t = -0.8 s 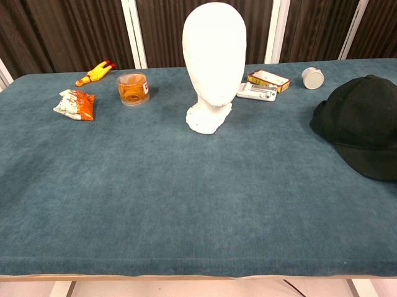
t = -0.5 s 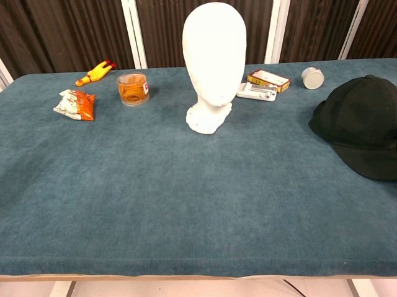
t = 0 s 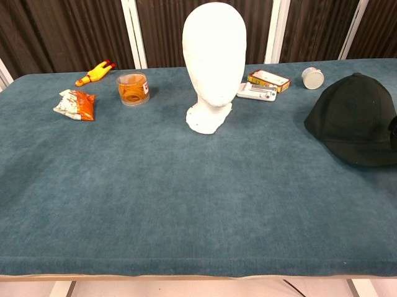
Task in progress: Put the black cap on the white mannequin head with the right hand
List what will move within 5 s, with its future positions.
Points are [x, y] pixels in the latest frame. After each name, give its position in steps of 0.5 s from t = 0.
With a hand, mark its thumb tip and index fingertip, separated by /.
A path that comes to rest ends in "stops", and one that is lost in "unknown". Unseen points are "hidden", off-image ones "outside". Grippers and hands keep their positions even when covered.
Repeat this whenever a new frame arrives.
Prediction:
black baseball cap: [355, 120] [359, 90] [365, 75] [357, 22] [292, 6] [242, 0] [222, 2] [218, 12] [219, 26] [220, 33] [220, 33]
right robot hand: [396, 144]/[390, 126] outside outside outside outside outside [256, 3]/[239, 0] [249, 17]/[232, 4] [248, 32]/[230, 8] [263, 48]/[239, 4] [333, 55]/[334, 4]

